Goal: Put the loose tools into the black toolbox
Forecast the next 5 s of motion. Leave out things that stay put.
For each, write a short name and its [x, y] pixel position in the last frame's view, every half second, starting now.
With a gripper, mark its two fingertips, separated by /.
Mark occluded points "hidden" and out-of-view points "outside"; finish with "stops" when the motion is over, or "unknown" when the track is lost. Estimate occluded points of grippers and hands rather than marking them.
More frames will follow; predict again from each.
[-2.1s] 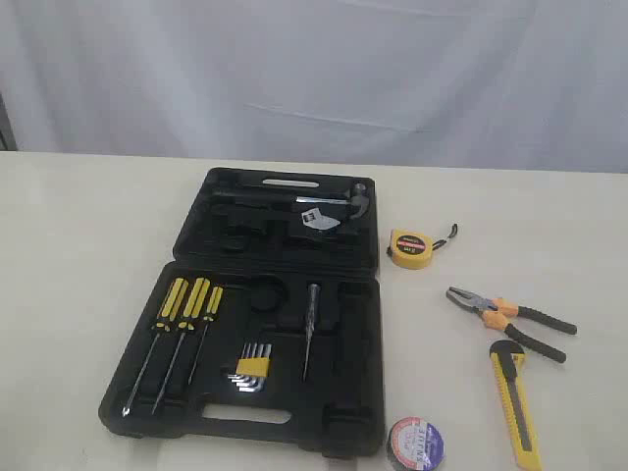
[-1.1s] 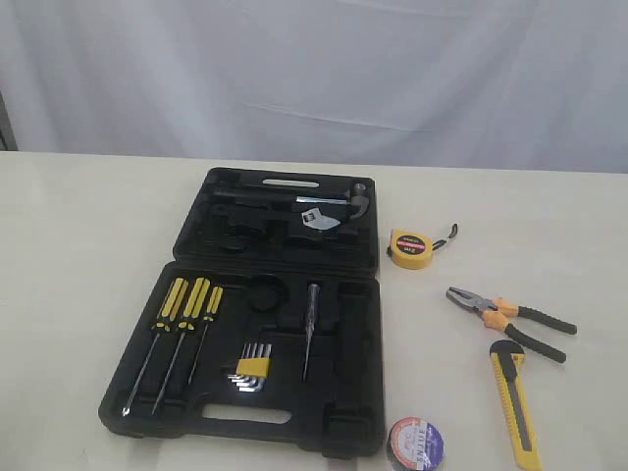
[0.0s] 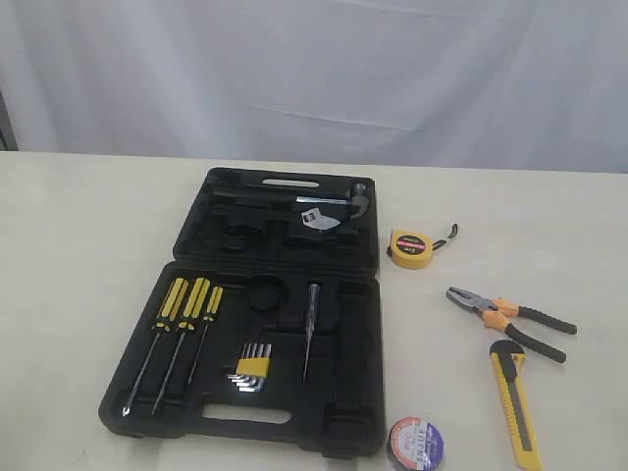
roll of electrical tape: [415, 445] [415, 445] [415, 445] [415, 445] [415, 445] [415, 445] [415, 445] [421, 442] [432, 437] [352, 281] [305, 262]
robot's right gripper: outside outside outside [555, 355]/[556, 355] [445, 397]/[445, 397] [397, 434]/[467, 400] [397, 458]/[462, 422] [393, 464]/[455, 429] [408, 464]/[456, 438] [328, 277]/[380, 262] [239, 287]/[284, 268]

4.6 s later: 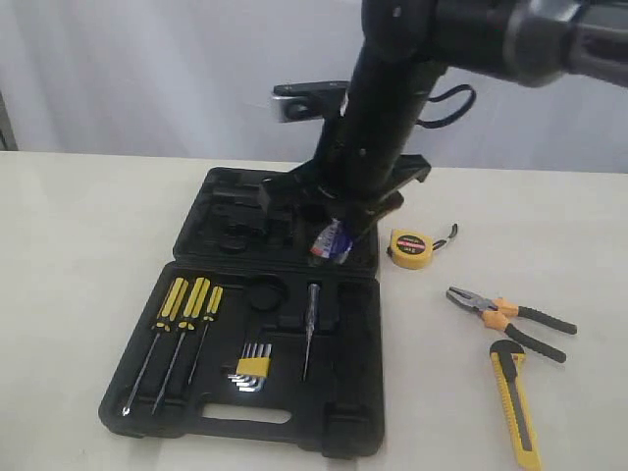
roll of electrical tape: [331, 242] [299, 267] [273, 288] [269, 291] [265, 293] stops
robot's right gripper: [298, 249]/[347, 236] [243, 297]/[286, 277] [252, 296]/[293, 275] [244, 295]/[286, 275] [244, 305]/[286, 287] [232, 279]/[276, 261] [241, 258]/[241, 258] [258, 276]/[258, 276] [259, 302]/[259, 302] [256, 294]/[256, 294] [257, 286]/[257, 286]

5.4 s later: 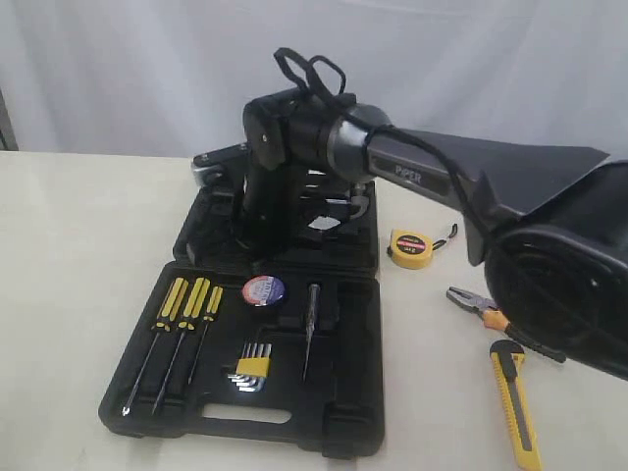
yellow utility knife: [515, 403] [515, 403] [515, 403] [515, 403] [515, 403] [515, 403] [518, 404] [521, 397] [437, 345] [359, 330] [353, 342]
robot's right gripper: [253, 268]/[253, 268] [280, 227]/[280, 227] [469, 240]/[469, 240] [541, 374]/[541, 374] [519, 402]/[539, 401] [505, 384]/[568, 388] [494, 399]/[552, 403] [505, 396]/[534, 399] [403, 309]/[433, 315] [341, 311]/[368, 315] [338, 325]/[376, 327]

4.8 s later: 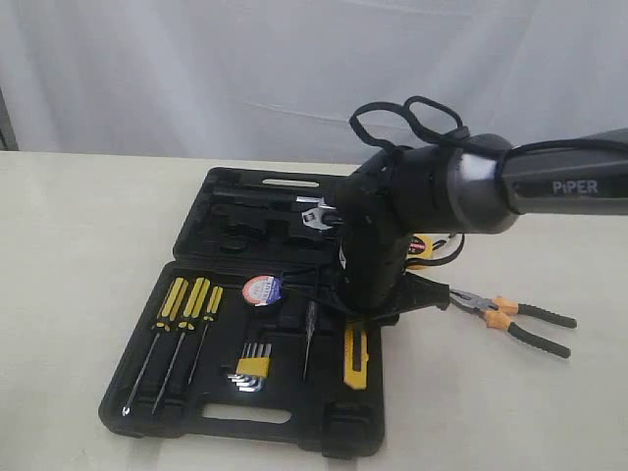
robot's right gripper: [343, 322]/[370, 324] [331, 324]/[383, 328] [365, 327]/[365, 327] [355, 358]/[355, 358] [342, 329]/[342, 329] [343, 341]/[344, 341] [357, 255]/[357, 255] [428, 219]/[428, 219] [514, 267]/[514, 267] [540, 268]/[540, 268] [517, 213]/[517, 213]

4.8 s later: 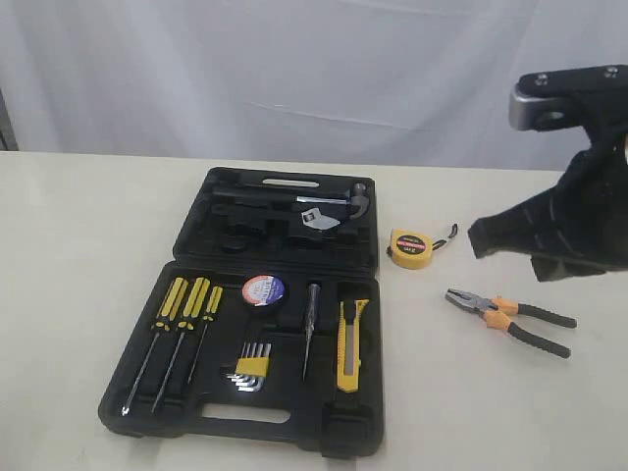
yellow tape measure: [411, 248] [411, 248] [411, 248] [411, 248] [411, 248] [417, 249] [422, 251] [394, 237] [354, 222] [349, 240] [352, 242]
robot's right gripper: [546, 266]/[546, 266] [456, 169]/[456, 169] [431, 213]/[432, 213] [402, 214]/[456, 209] [384, 238]/[436, 238] [383, 231]/[433, 236] [397, 247]/[442, 254] [399, 247]/[445, 251] [316, 212]/[364, 216] [327, 235]/[373, 237] [325, 241]/[371, 245]

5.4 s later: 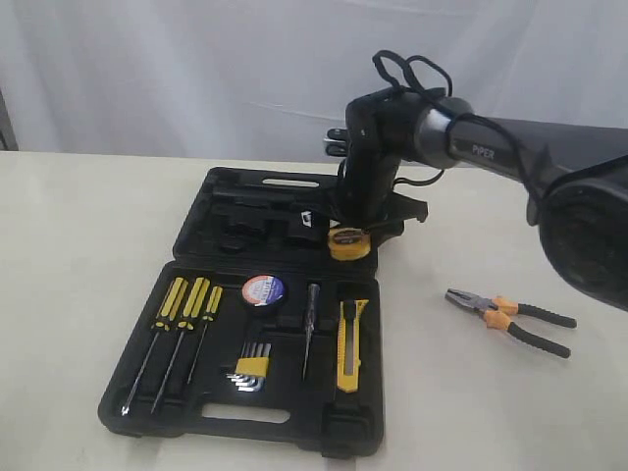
robot's right gripper: [322, 241]/[370, 245] [312, 236]/[362, 242] [329, 229]/[344, 230] [355, 249]/[355, 249] [362, 244]/[362, 244] [385, 199]/[385, 199] [370, 198]/[371, 198] [357, 235]/[358, 235] [358, 197]/[358, 197] [334, 234]/[334, 234] [336, 215]/[336, 215]

